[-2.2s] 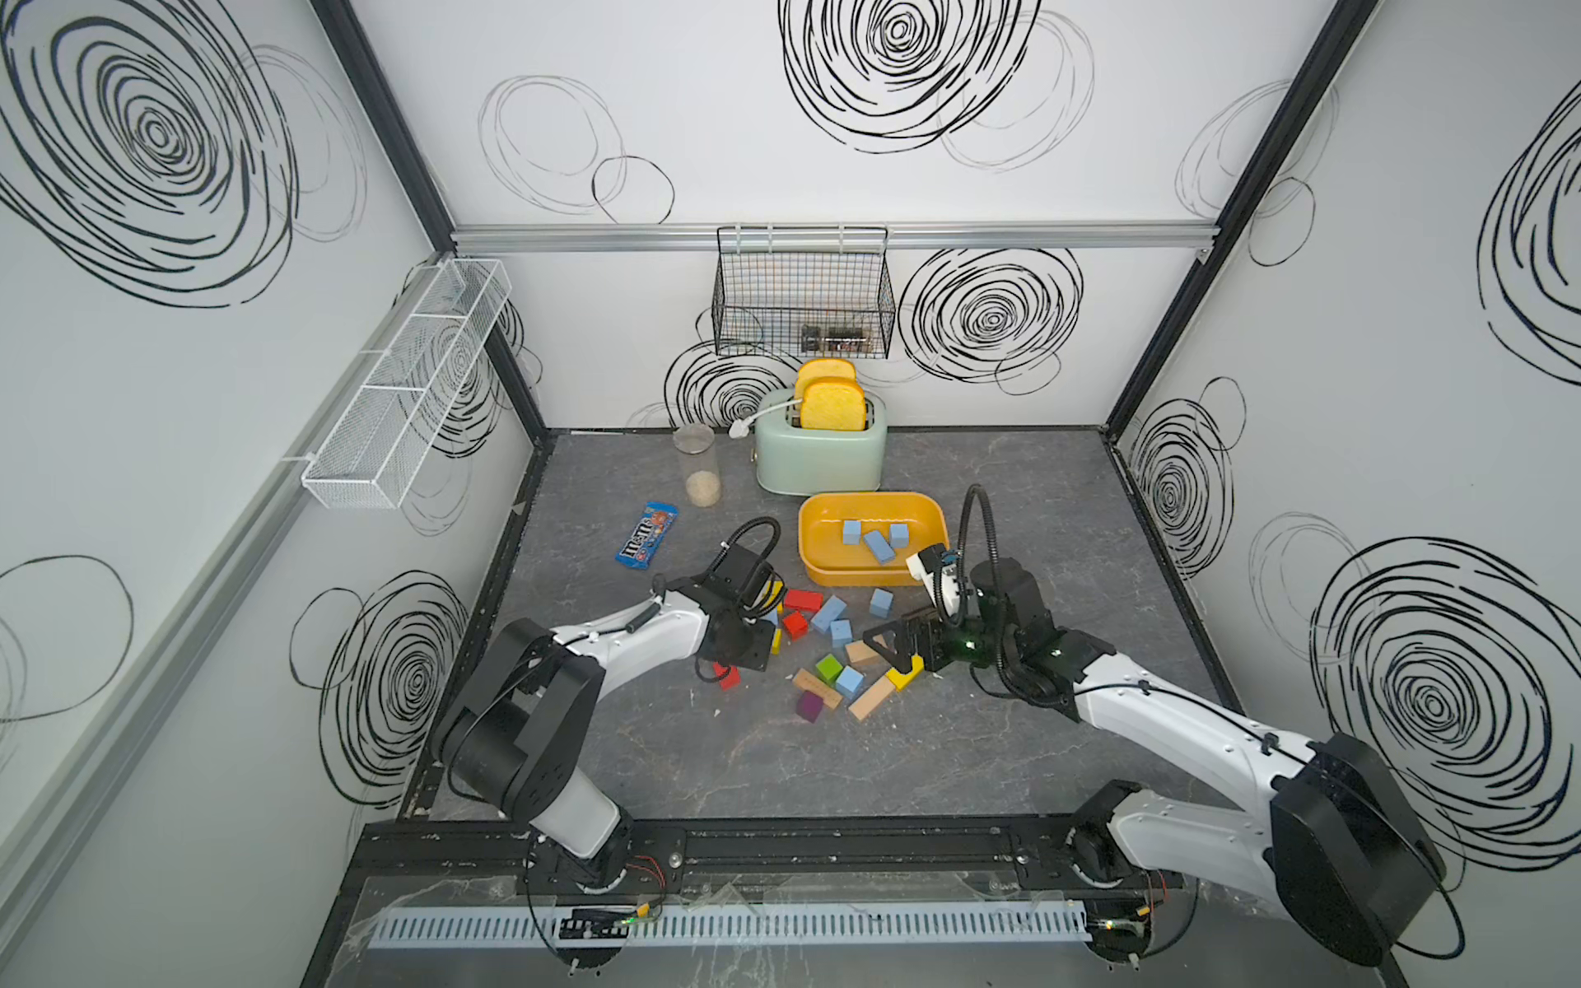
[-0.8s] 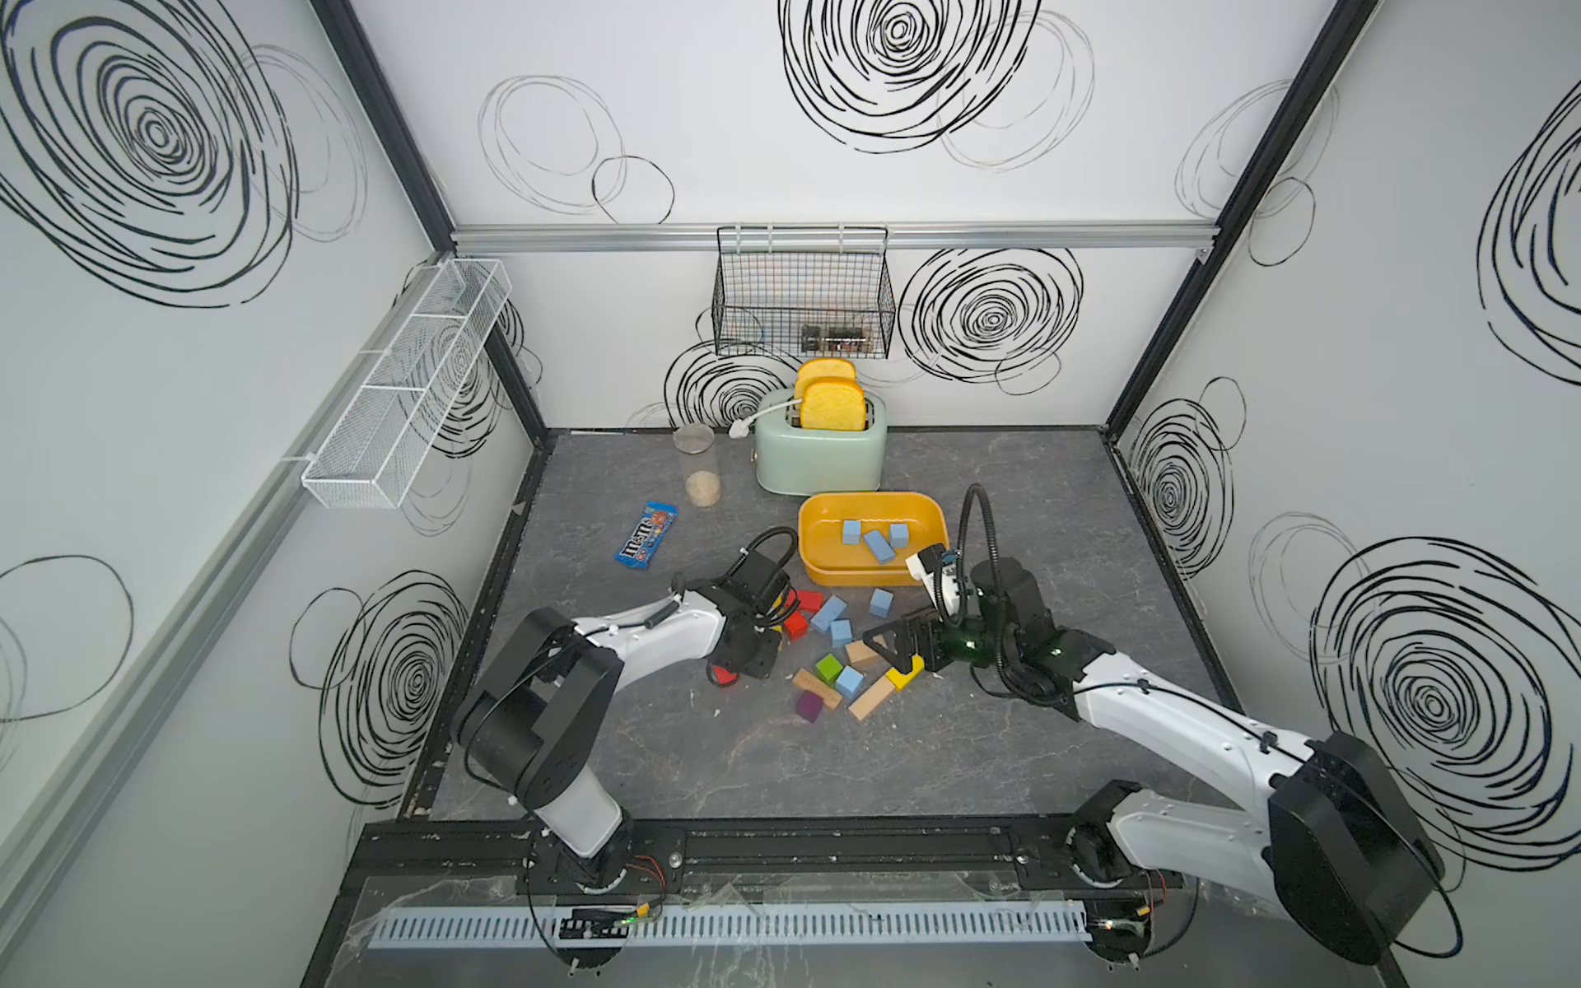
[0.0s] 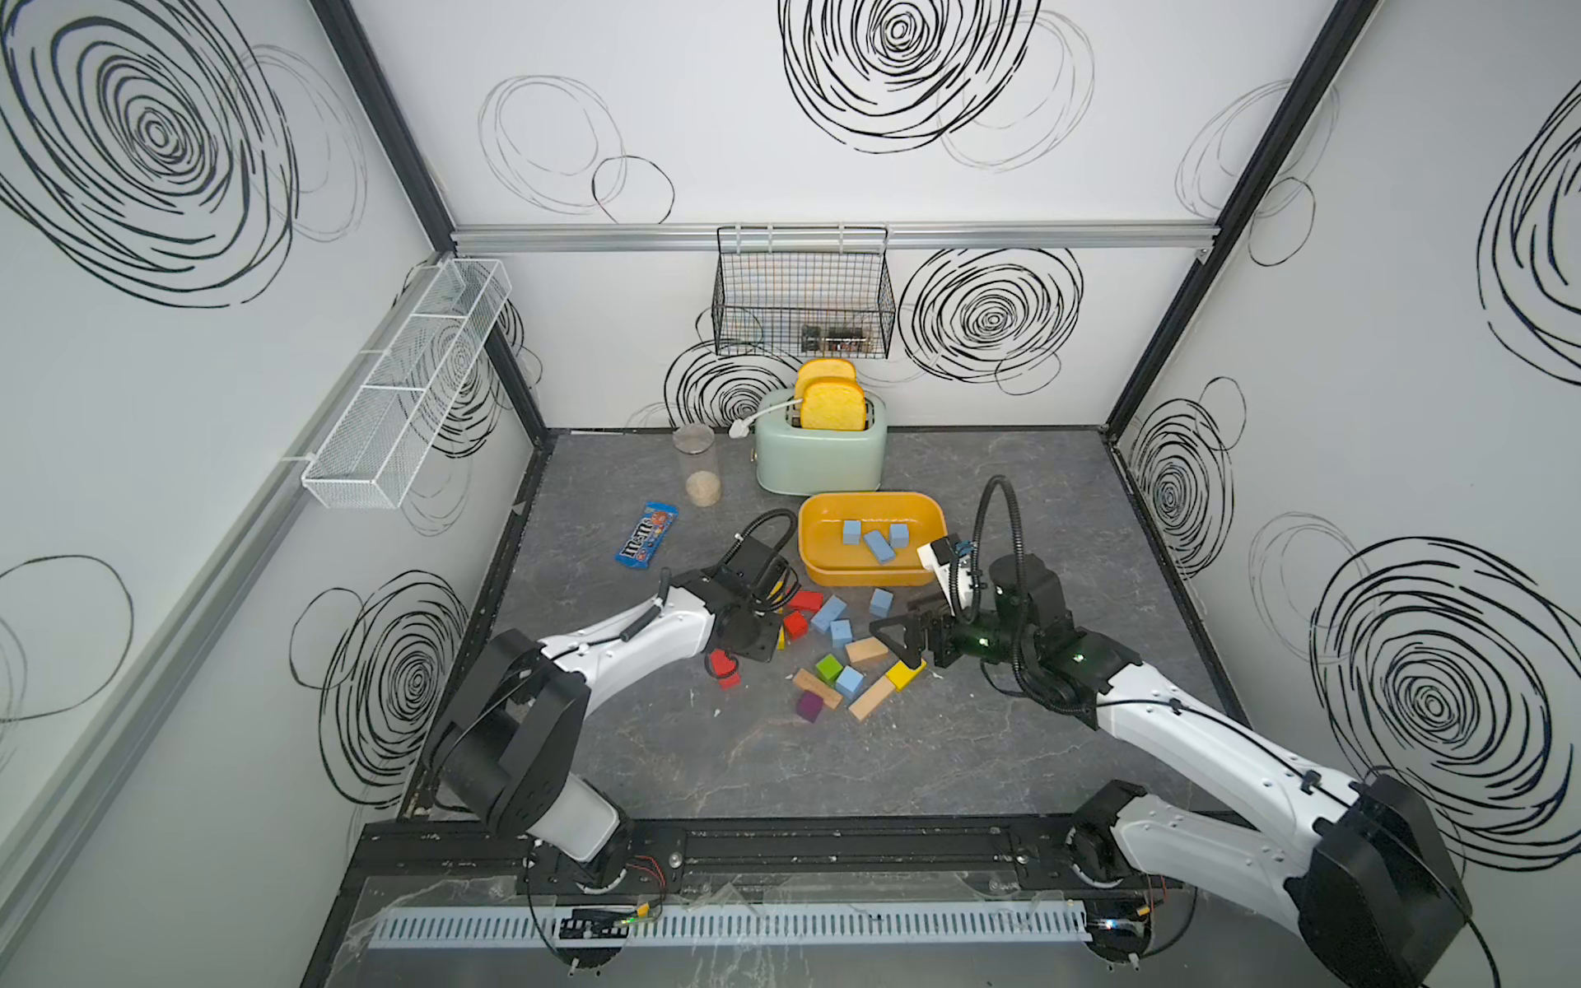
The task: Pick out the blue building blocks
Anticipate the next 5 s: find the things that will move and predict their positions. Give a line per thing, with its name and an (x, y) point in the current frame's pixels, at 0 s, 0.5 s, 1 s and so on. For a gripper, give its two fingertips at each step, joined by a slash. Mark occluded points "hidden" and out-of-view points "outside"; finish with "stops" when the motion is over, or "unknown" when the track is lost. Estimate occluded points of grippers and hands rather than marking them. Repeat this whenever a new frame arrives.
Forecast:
left gripper: (768, 657)/(773, 637) (789, 601)/(794, 582) (814, 568)/(821, 548) (839, 550)/(846, 530) (851, 544)/(858, 524) (854, 541)/(861, 521) (852, 541)/(859, 521) (850, 543)/(857, 524) (851, 544)/(859, 522) (857, 541)/(867, 511) (864, 525)/(874, 490)
right gripper: (872, 627)/(912, 667) (888, 600)/(928, 644) (912, 561)/(947, 605) (909, 553)/(943, 595) (905, 552)/(936, 593) (903, 553)/(933, 593) stops

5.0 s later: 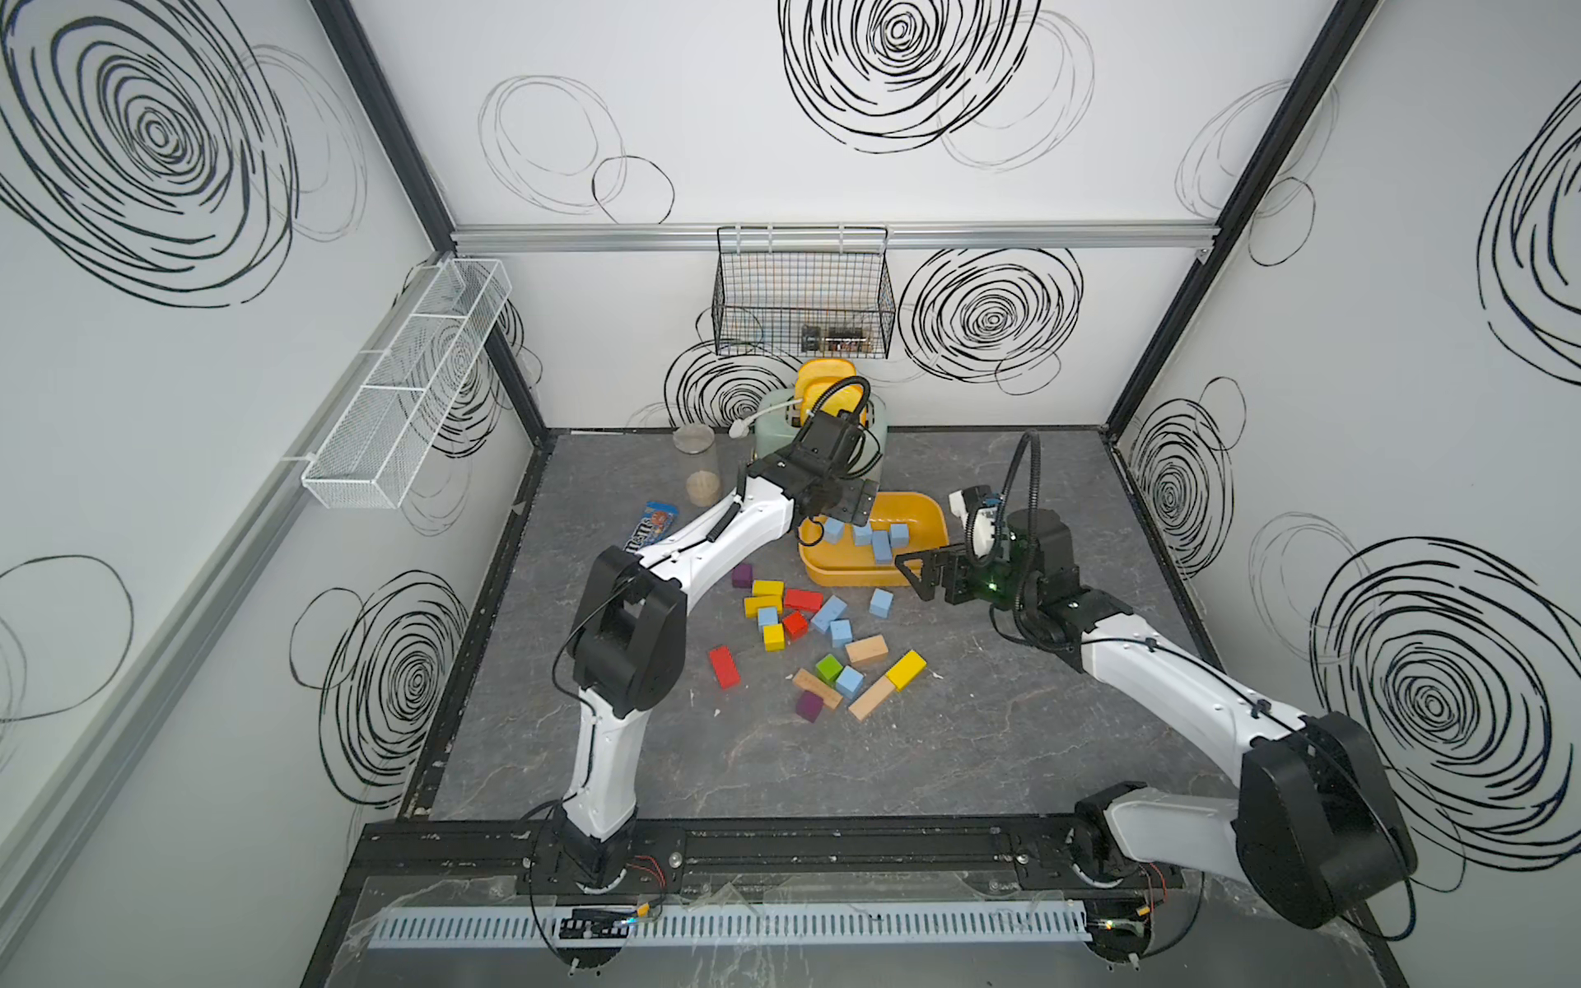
left gripper: (865, 524)/(874, 489) (835, 546)/(842, 503) (798, 599)/(803, 554) (783, 638)/(786, 594) (783, 641)/(788, 599) (783, 640)/(788, 600) (781, 632)/(786, 595) (778, 627)/(783, 593) (777, 630)/(782, 601) stops
right gripper: (894, 558)/(926, 600) (886, 569)/(923, 613) (879, 597)/(918, 639) (874, 626)/(914, 665) (870, 635)/(910, 672) (867, 635)/(907, 672) (867, 632)/(907, 667) stops

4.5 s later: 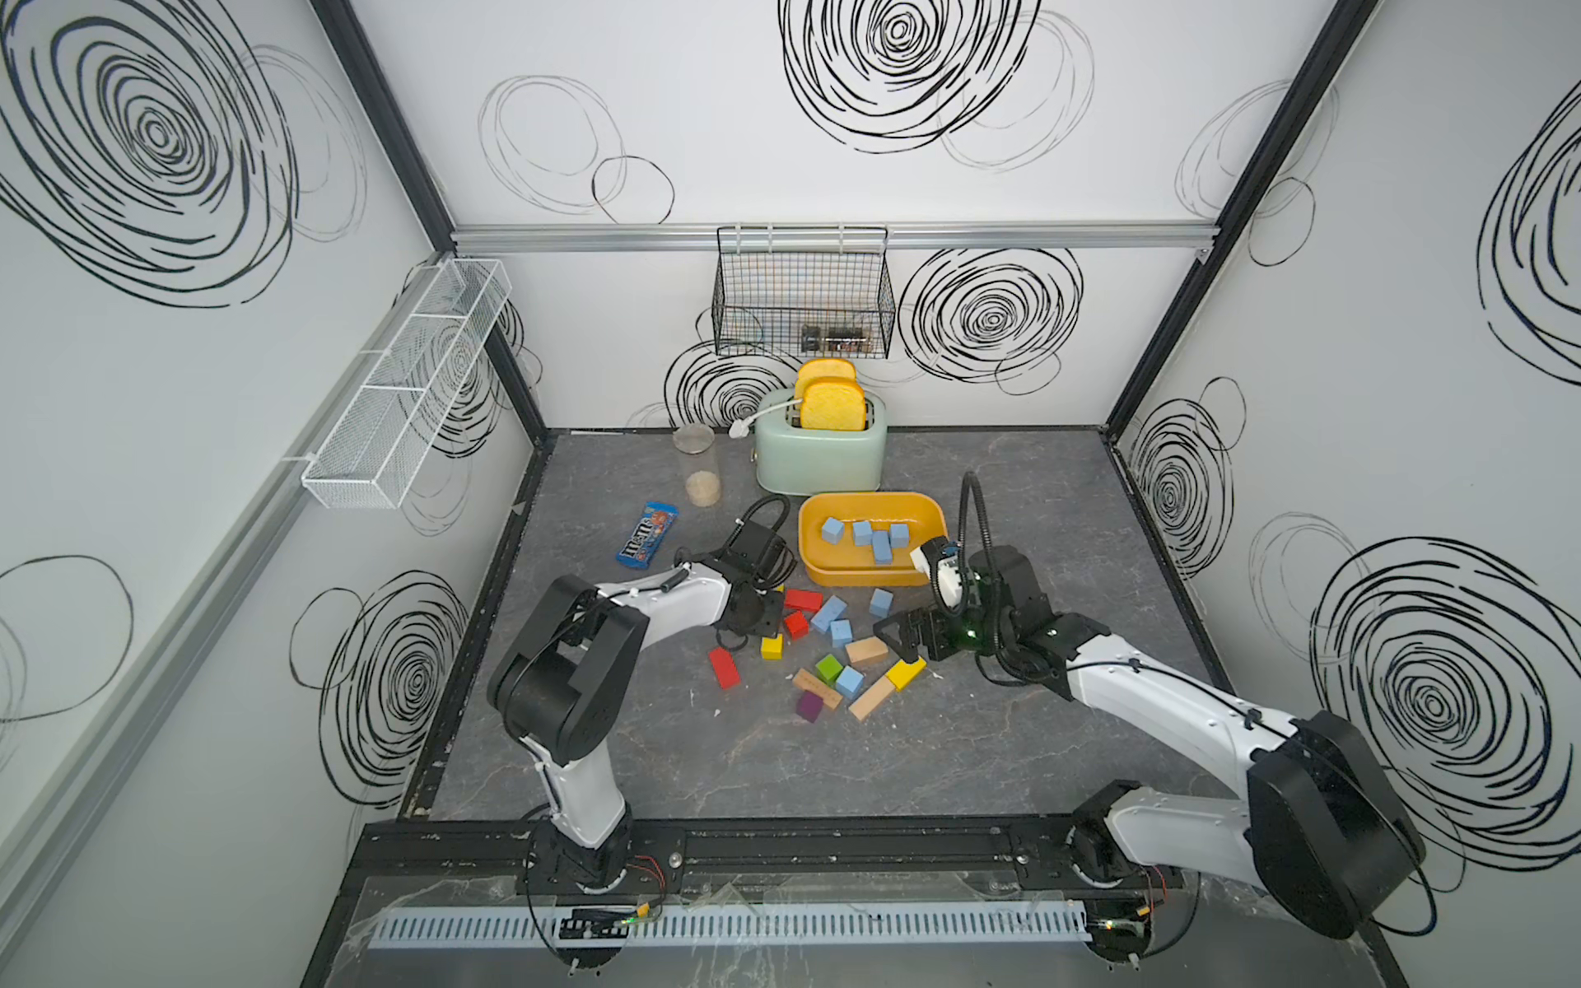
left gripper: (776, 635)/(781, 613) (774, 632)/(779, 611) (772, 629)/(776, 608) (772, 610)/(777, 590) (793, 571)/(798, 551) (822, 555)/(830, 534) (845, 541)/(852, 521) stops
right gripper: (874, 627)/(909, 659) (876, 623)/(911, 656) (877, 619)/(913, 653) (885, 604)/(922, 644) (899, 585)/(936, 630) (912, 577)/(946, 621) (912, 571)/(944, 615) stops

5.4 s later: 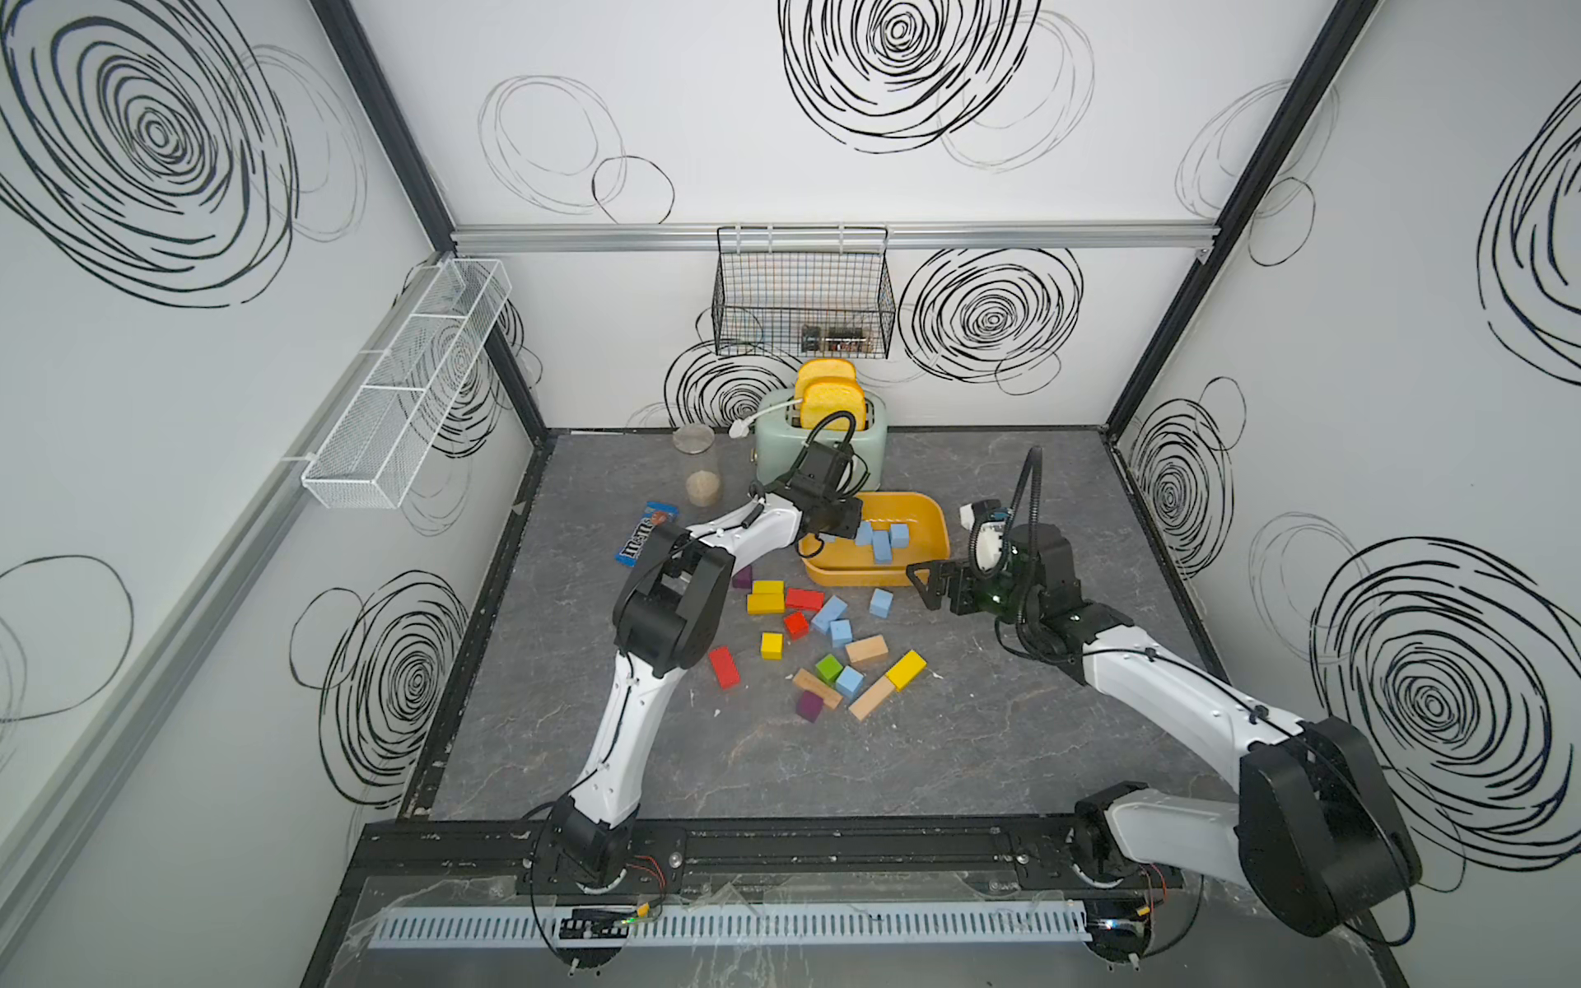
left gripper: (852, 538)/(860, 519) (850, 538)/(857, 519) (850, 538)/(857, 516) (854, 529)/(862, 499) (862, 511)/(870, 472) (842, 536)/(852, 492) (793, 610)/(820, 563) (768, 687)/(813, 640) (760, 728)/(809, 685) (758, 740)/(809, 698) (758, 745)/(809, 703)
right gripper: (907, 568)/(934, 608) (907, 568)/(934, 608) (907, 568)/(934, 608) (905, 567)/(934, 608) (904, 563)/(934, 605) (894, 576)/(931, 617) (867, 622)/(909, 662) (857, 666)/(901, 700) (855, 683)/(893, 714) (849, 686)/(885, 716) (843, 685)/(876, 715)

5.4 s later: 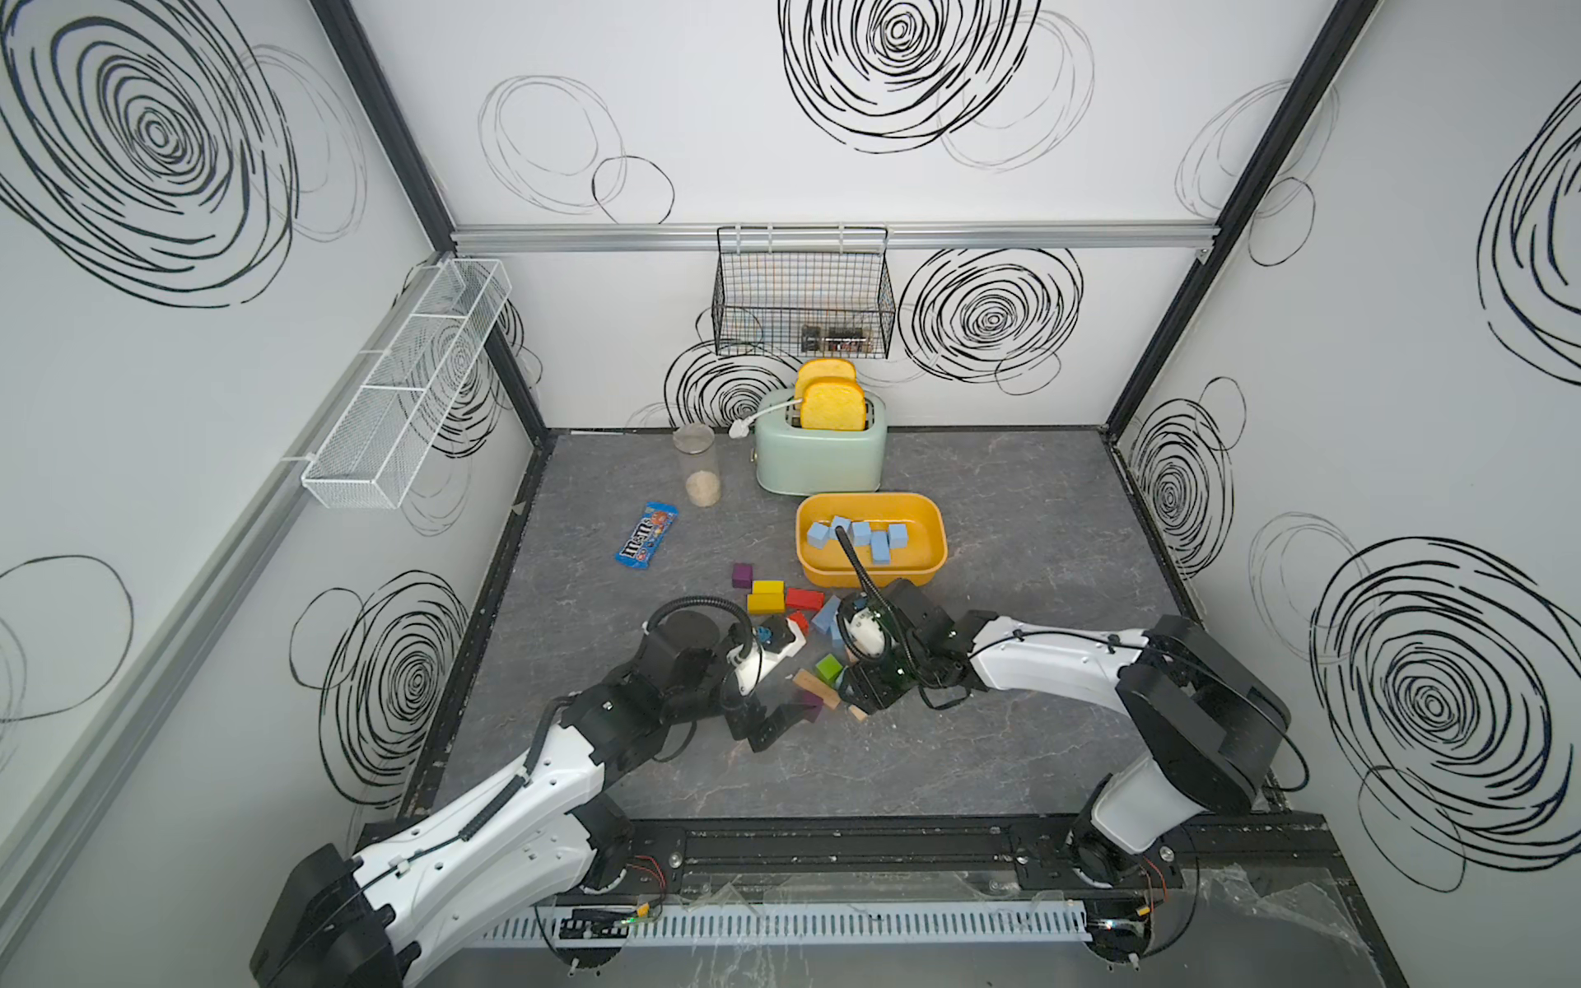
light blue cube: hidden hidden (849, 678) (847, 672) (853, 648) (869, 601) (894, 547) hidden hidden hidden hidden
left gripper: (758, 748)/(810, 706) (758, 750)/(810, 708) (758, 751)/(810, 709) (758, 751)/(810, 709) (757, 749)/(808, 707) (766, 731)/(818, 689) (782, 699)/(832, 657) (793, 663)/(839, 621) (795, 636)/(837, 595) stops
right gripper: (837, 684)/(870, 714) (839, 681)/(866, 705) (840, 677)/(863, 696) (839, 669)/(858, 687) (841, 648)/(863, 665) (858, 603)/(878, 620) (886, 549)/(906, 567) (900, 522)/(919, 540) (900, 510)/(917, 529) (885, 514)/(903, 532) (875, 519)/(893, 536)

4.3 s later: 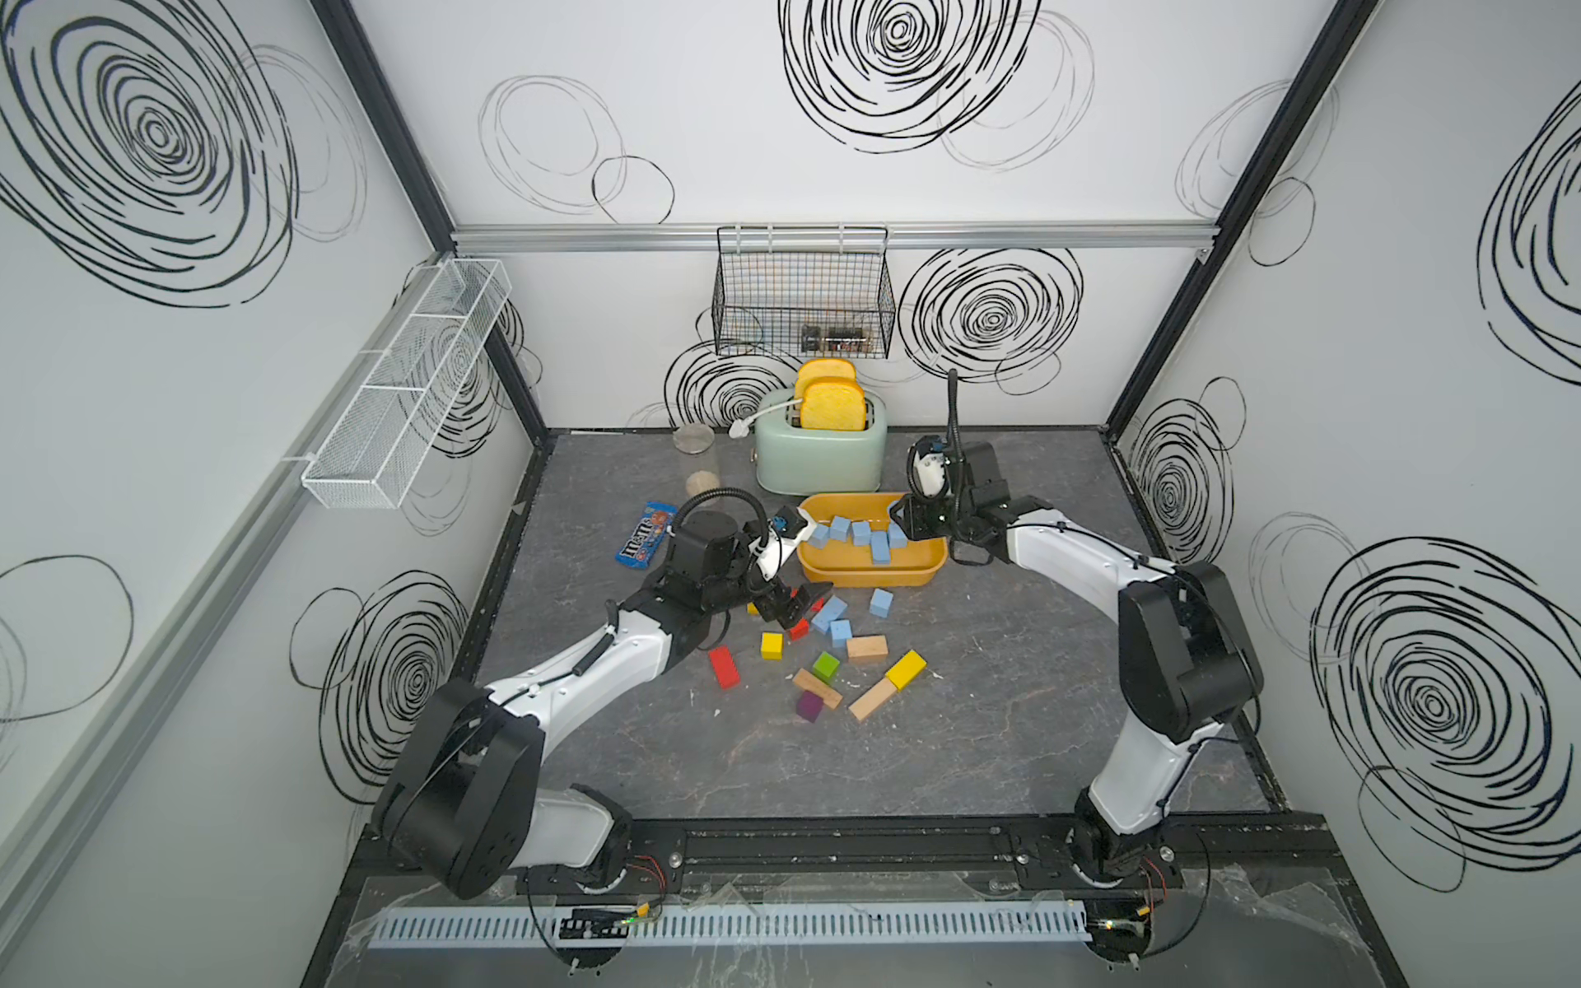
left gripper: (790, 627)/(830, 588) (788, 627)/(827, 590) (788, 627)/(827, 590) (788, 627)/(827, 590) (788, 627)/(827, 590) (788, 627)/(827, 590) (787, 626)/(827, 588) (785, 623)/(825, 581) (784, 630)/(827, 584) (781, 659)/(826, 613) (772, 683)/(819, 635)
right gripper: (889, 511)/(907, 529) (880, 519)/(897, 536) (871, 520)/(891, 537) (870, 521)/(889, 538) (874, 517)/(890, 538) (881, 509)/(893, 538) (880, 503)/(892, 535) (872, 495)/(889, 527) (876, 496)/(899, 534) (893, 520)/(919, 562) (898, 547)/(924, 588)

